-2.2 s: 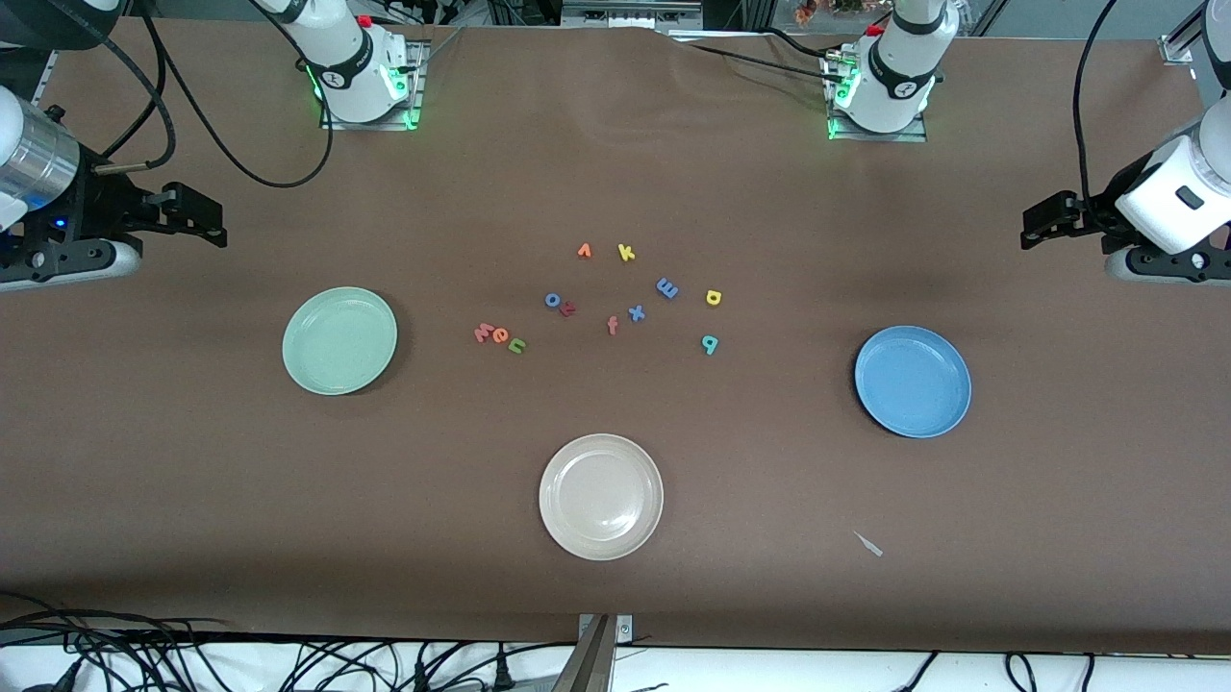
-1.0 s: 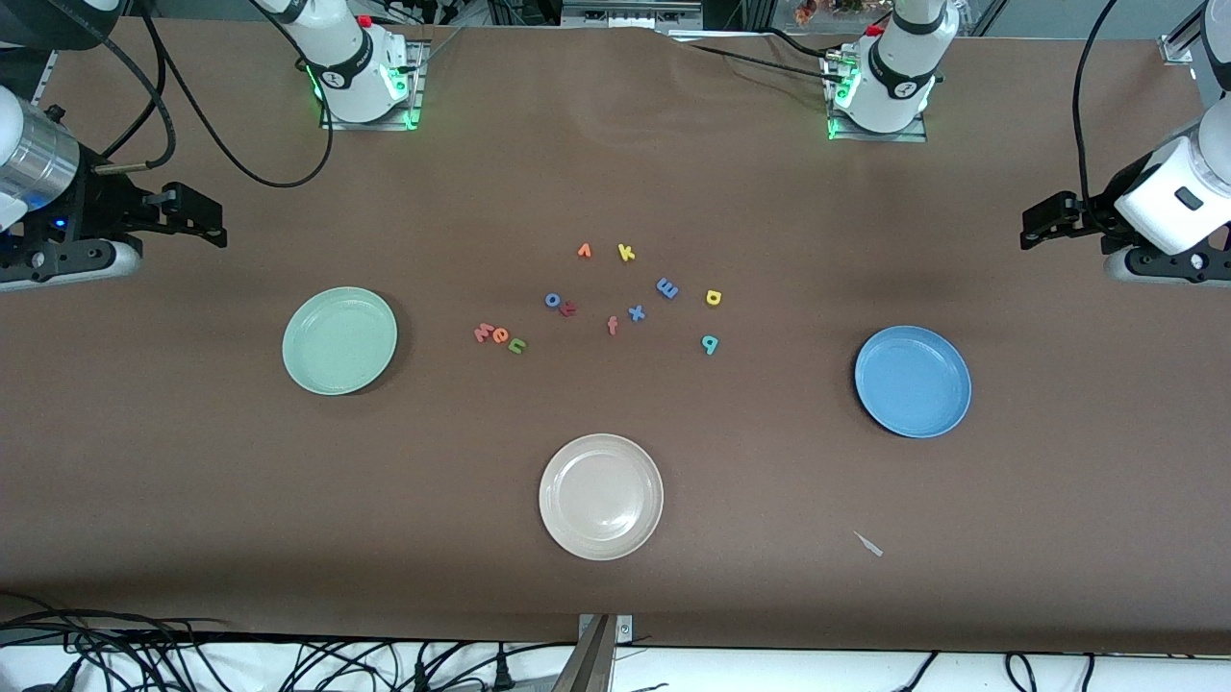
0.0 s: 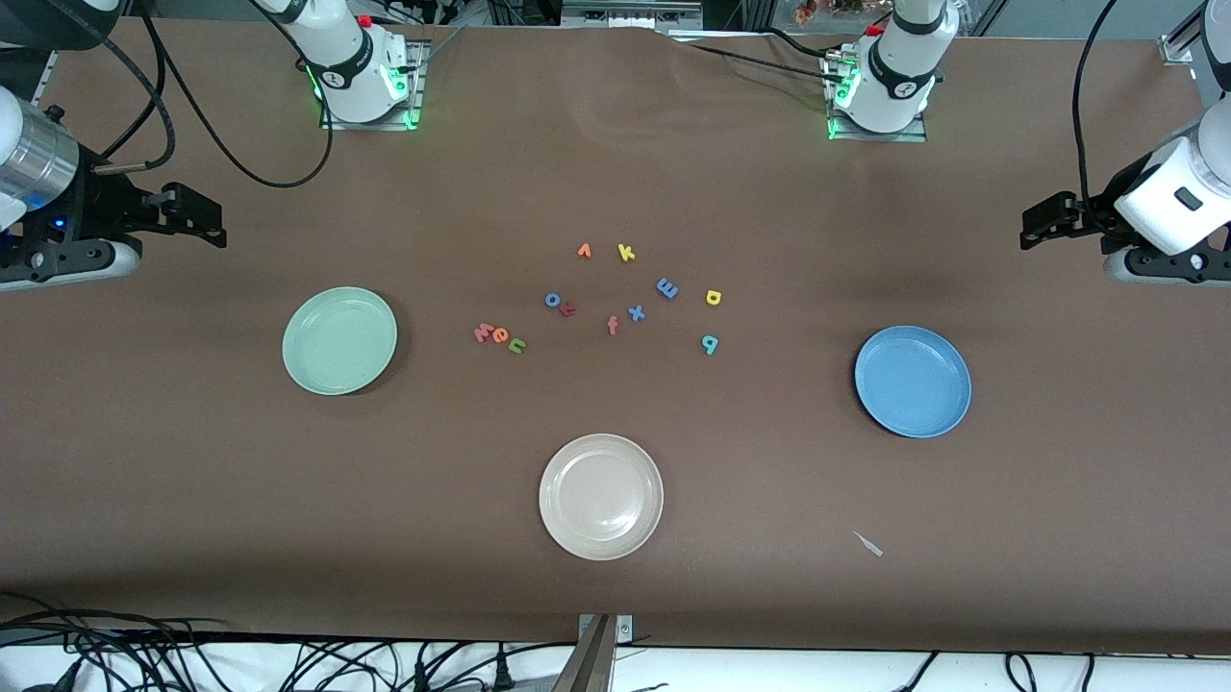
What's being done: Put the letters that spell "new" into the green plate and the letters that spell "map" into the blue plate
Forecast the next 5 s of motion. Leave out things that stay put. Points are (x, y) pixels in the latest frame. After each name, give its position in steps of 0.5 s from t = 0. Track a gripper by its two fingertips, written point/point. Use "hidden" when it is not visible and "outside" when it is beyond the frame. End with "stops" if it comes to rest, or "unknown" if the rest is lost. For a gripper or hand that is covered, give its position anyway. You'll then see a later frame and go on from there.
robot's left gripper: (1025, 242)/(1100, 246) (1025, 242)/(1100, 246) (1025, 245)/(1100, 249) (1028, 250)/(1102, 254) (1020, 256)/(1095, 261) (907, 279)/(973, 294) (745, 293)/(803, 293) (663, 294)/(709, 270) (647, 290)/(681, 258) (649, 299)/(678, 268) (655, 299)/(672, 280)
robot's right gripper: (145, 250)/(221, 240) (145, 254)/(221, 244) (152, 256)/(226, 246) (143, 261)/(218, 252) (143, 266)/(218, 257) (170, 286)/(242, 279) (268, 324)/(333, 327) (326, 327)/(382, 343) (400, 315)/(445, 340) (450, 316)/(488, 343) (457, 319)/(493, 347)

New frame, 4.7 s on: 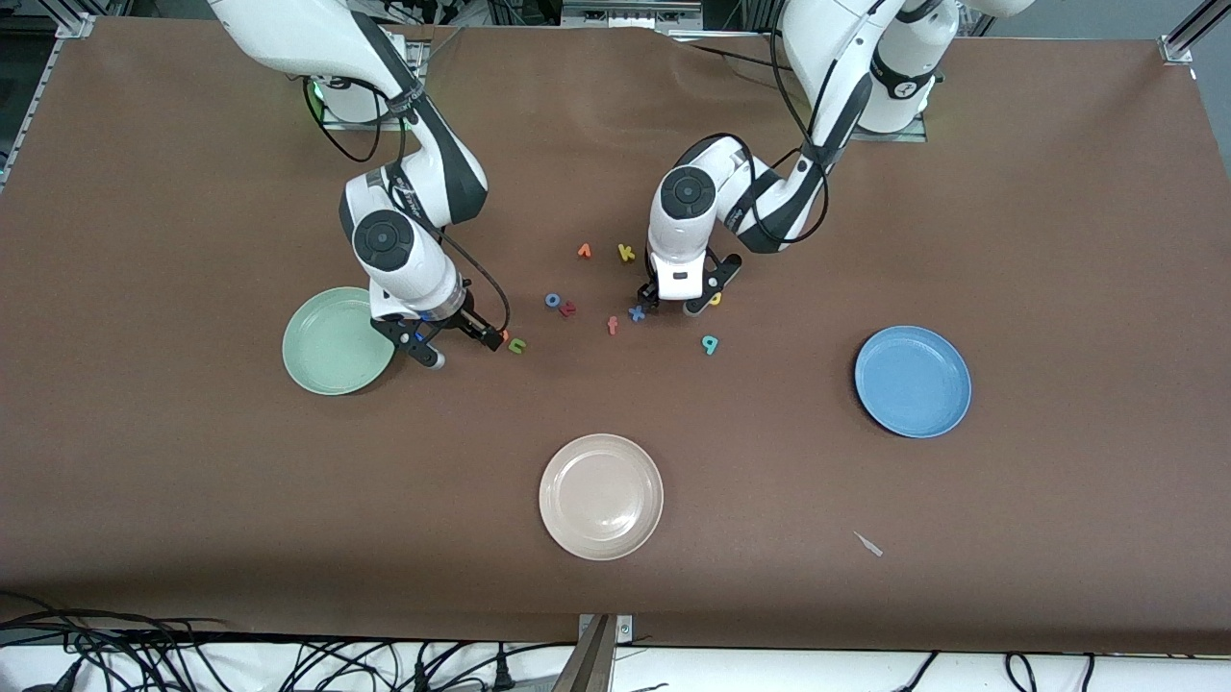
robot's left gripper: (652, 300)/(677, 273) (656, 298)/(669, 283) (662, 298)/(670, 288) (719, 310)/(731, 302) (819, 331)/(834, 329) (884, 340)/(898, 344) (868, 345)/(902, 358) (789, 352)/(837, 369) (713, 349)/(761, 361) (690, 336)/(738, 344) (692, 334)/(726, 338)
robot's right gripper: (452, 315)/(490, 343) (459, 319)/(495, 346) (456, 319)/(492, 346) (458, 321)/(491, 346) (464, 323)/(491, 344) (471, 324)/(495, 342) (478, 328)/(493, 340) (470, 333)/(480, 341) (397, 335)/(410, 342) (339, 332)/(353, 337) (334, 318)/(353, 324)

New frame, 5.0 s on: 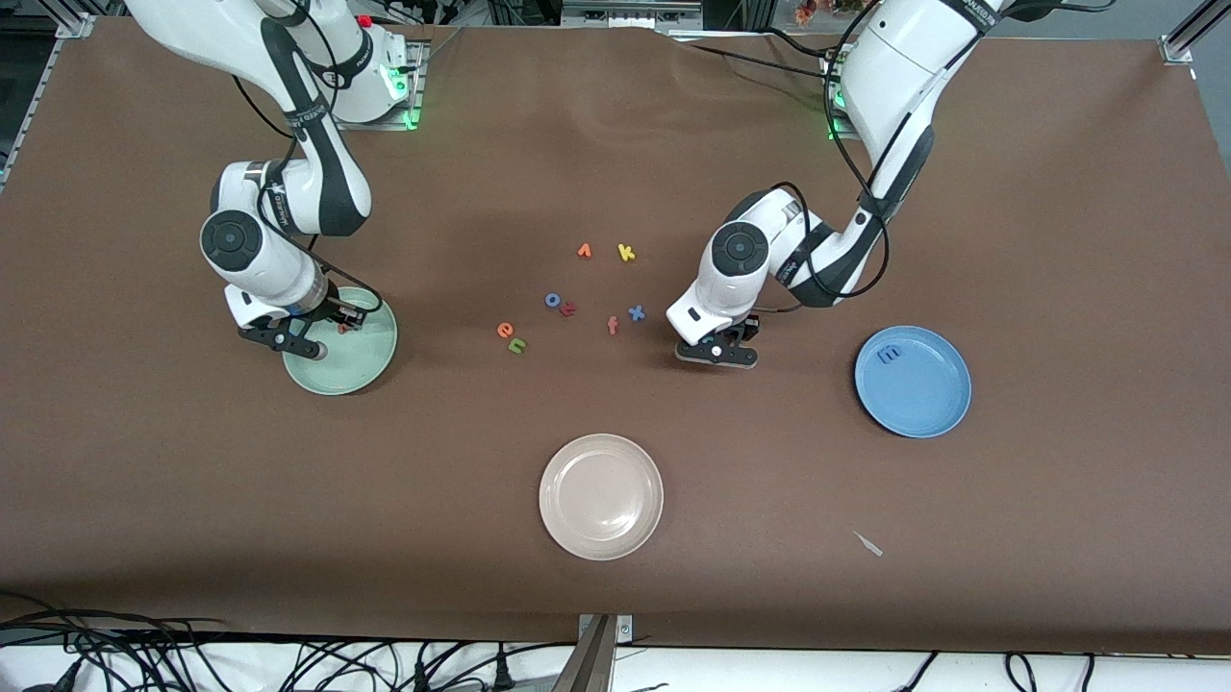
robot's left gripper: (692, 334)/(726, 338) (701, 338)/(716, 340) (768, 352)/(783, 355) (854, 342)/(869, 350) (886, 340)/(905, 352) (826, 330)/(874, 350) (740, 315)/(789, 321) (704, 295)/(752, 295) (693, 288)/(739, 287) (694, 290)/(729, 289) (695, 294)/(725, 293)
robot's right gripper: (333, 318)/(354, 325) (378, 308)/(412, 323) (441, 298)/(472, 318) (476, 296)/(505, 318) (482, 304)/(511, 326) (485, 310)/(514, 331) (486, 312)/(514, 332) (495, 320)/(509, 331) (496, 322)/(507, 330) (440, 322)/(453, 329) (358, 319)/(373, 325)

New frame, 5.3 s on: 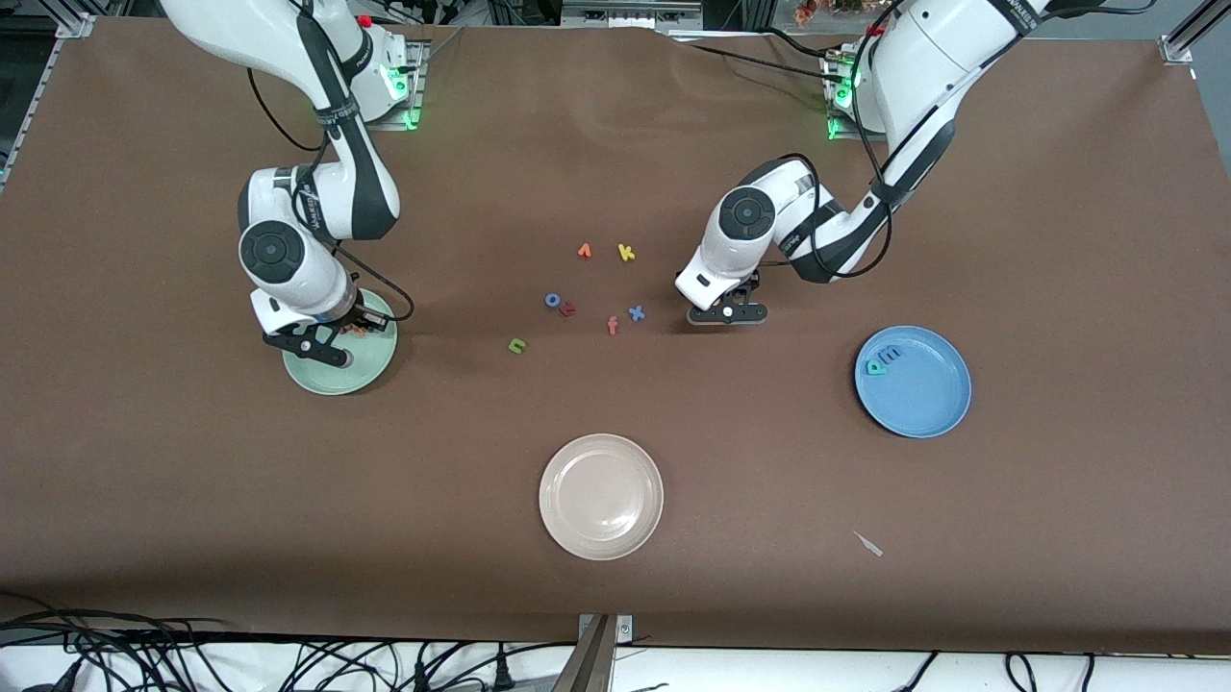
robot's left gripper: (696, 295)/(724, 294) (701, 297)/(718, 296) (717, 303)/(731, 302) (793, 318)/(808, 320) (897, 336)/(911, 343) (911, 333)/(946, 352) (960, 339)/(1013, 361) (1002, 350)/(1067, 354) (1063, 300)/(1138, 296) (1068, 263)/(1147, 259) (1056, 269)/(1132, 266)
robot's right gripper: (352, 321)/(369, 327) (351, 315)/(386, 327) (418, 312)/(452, 329) (465, 323)/(497, 342) (486, 326)/(517, 346) (496, 328)/(526, 348) (498, 332)/(526, 351) (503, 338)/(524, 352) (498, 344)/(510, 351) (410, 343)/(424, 348) (320, 335)/(335, 338)

